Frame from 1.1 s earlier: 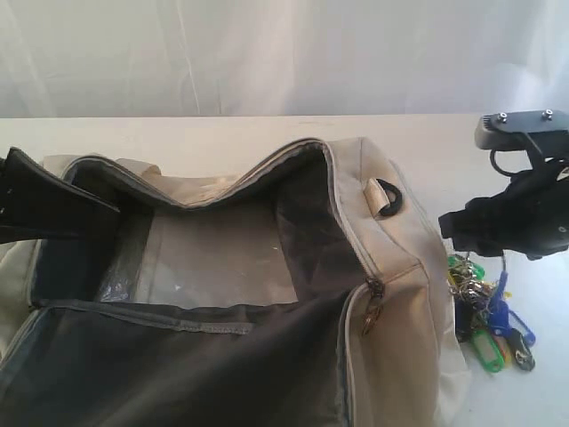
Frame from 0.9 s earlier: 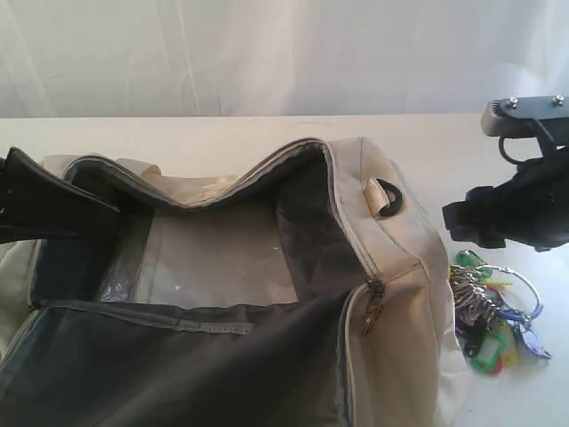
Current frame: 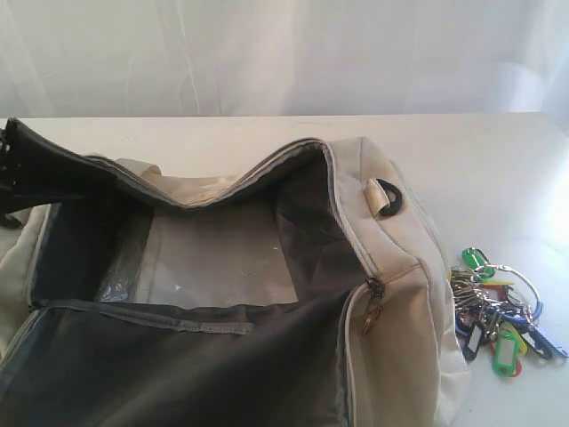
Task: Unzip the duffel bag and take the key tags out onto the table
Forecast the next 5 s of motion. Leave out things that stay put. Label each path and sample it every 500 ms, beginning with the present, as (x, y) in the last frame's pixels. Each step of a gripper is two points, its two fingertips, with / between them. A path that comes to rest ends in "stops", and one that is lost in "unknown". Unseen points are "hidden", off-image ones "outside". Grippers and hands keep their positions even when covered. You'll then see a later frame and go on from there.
robot's left gripper: (112, 181)/(114, 182) (107, 167)/(109, 168) outside outside outside outside outside outside outside outside outside

